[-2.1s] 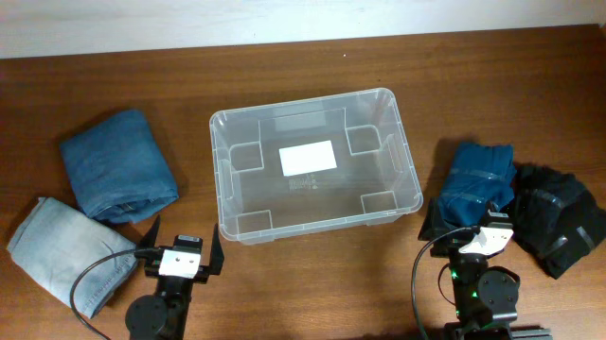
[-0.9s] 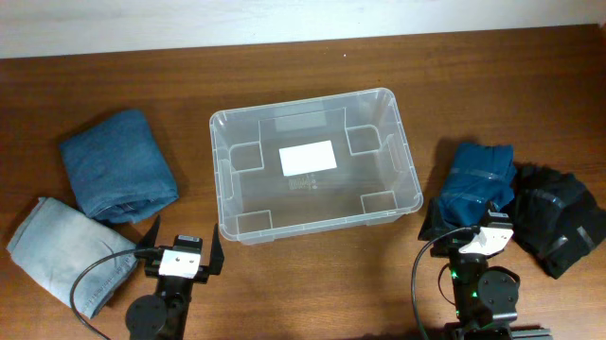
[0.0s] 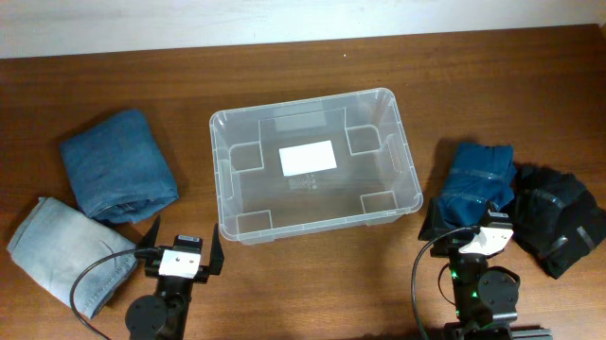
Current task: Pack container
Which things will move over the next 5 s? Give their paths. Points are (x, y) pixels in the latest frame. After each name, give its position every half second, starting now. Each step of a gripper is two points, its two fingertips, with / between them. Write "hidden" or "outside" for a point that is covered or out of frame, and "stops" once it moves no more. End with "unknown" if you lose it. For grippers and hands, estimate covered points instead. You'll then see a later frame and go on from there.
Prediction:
blue taped clothing bundle: (475, 193) (475, 193) (475, 193) (475, 193) (475, 193) (475, 193) (474, 193) (471, 193) (484, 175) (456, 122) (298, 128)
robot's right gripper: (434, 198)/(482, 202) (434, 198)/(482, 202) (431, 198)/(479, 200) (466, 162)/(526, 172) (521, 145)/(576, 170) (500, 156)/(546, 177) (481, 173)/(521, 194) (471, 186)/(491, 199) (492, 176)/(497, 179) (473, 95)/(479, 98) (288, 129)/(294, 126)

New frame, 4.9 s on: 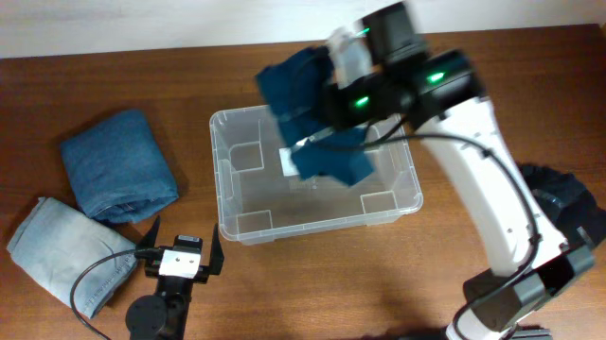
blue taped clothing bundle: (312, 115) (263, 161) (263, 163) (263, 167) (265, 173) (266, 177) stops
robot's right gripper: (311, 114)/(317, 112) (261, 155)/(268, 153) (260, 154)/(267, 153) (263, 162)/(269, 162) (261, 166)/(267, 166) (243, 172)/(283, 173) (273, 140)/(316, 133) (368, 122)/(416, 120) (395, 144)/(423, 143) (404, 156)/(412, 156) (410, 163)/(410, 163)

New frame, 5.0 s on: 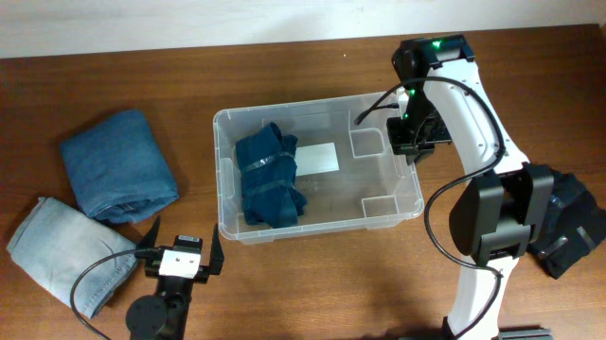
small black taped clothing bundle: (542, 197) (542, 197) (542, 197) (542, 197) (542, 197) (538, 196) (536, 195) (535, 195) (521, 189) (482, 152) (408, 113)
robot's right gripper: (410, 163)/(410, 163) (395, 147)/(434, 145) (480, 102)/(532, 116) (593, 149)/outside (550, 174)/(586, 210) (523, 183)/(551, 208) (527, 191)/(553, 214) (537, 199)/(551, 211) (538, 201)/(538, 201) (485, 157)/(485, 157) (434, 95)/(434, 95)

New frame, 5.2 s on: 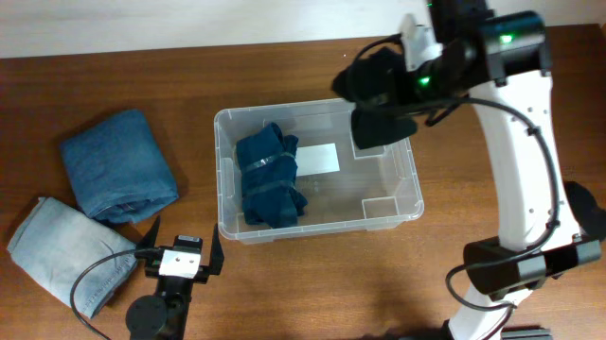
small black taped clothing bundle: (376, 98) (332, 120) (320, 141) (318, 151) (318, 147) (320, 151) (321, 159) (322, 164) stops
robot's right gripper: (391, 105)/(391, 105) (346, 121)/(346, 121) (330, 148)/(330, 148) (325, 155)/(326, 155) (324, 149)/(325, 149) (327, 156)/(327, 156) (328, 164)/(328, 164) (317, 171)/(355, 160) (331, 148)/(347, 143) (340, 152)/(341, 152) (472, 112)/(472, 112)

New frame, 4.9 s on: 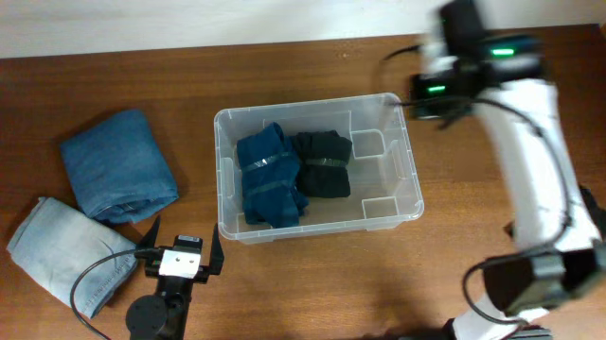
large black taped clothing bundle: (561, 229) (561, 229) (561, 229) (561, 229) (558, 228) (556, 228) (484, 175) (412, 122) (372, 148) (367, 175) (364, 176)
robot's right gripper: (432, 108)/(433, 108) outside outside (571, 220)/(599, 261) (560, 212)/(583, 251) (562, 219)/(569, 234) (527, 130)/(537, 139) (406, 114)/(414, 117) (362, 135)/(371, 136) (361, 165)/(370, 166) (361, 166)/(374, 167)

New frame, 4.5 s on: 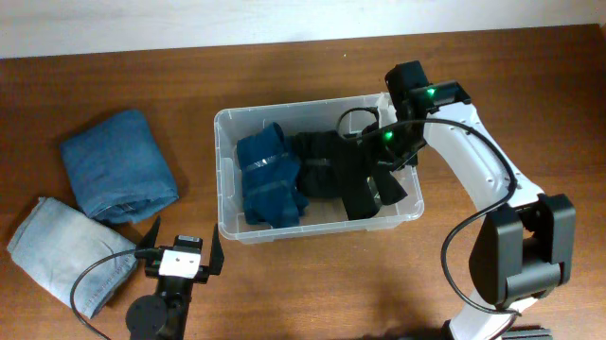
robot's left gripper: (161, 217)/(214, 225) (161, 217)/(214, 225) (161, 217)/(214, 225) (161, 217)/(214, 225) (161, 217)/(214, 225) (161, 217)/(214, 225) (161, 217)/(214, 225) (161, 217)/(214, 225) (157, 212)/(212, 220) (131, 225)/(189, 221) (107, 228)/(169, 216)
robot's right gripper: (361, 165)/(370, 166) (361, 166)/(374, 167) (350, 171)/(363, 171) (358, 176)/(386, 173) (367, 140)/(375, 139) (364, 175)/(364, 174) (388, 96)/(391, 96) (482, 91)/(533, 104) (491, 92)/(543, 107) stops

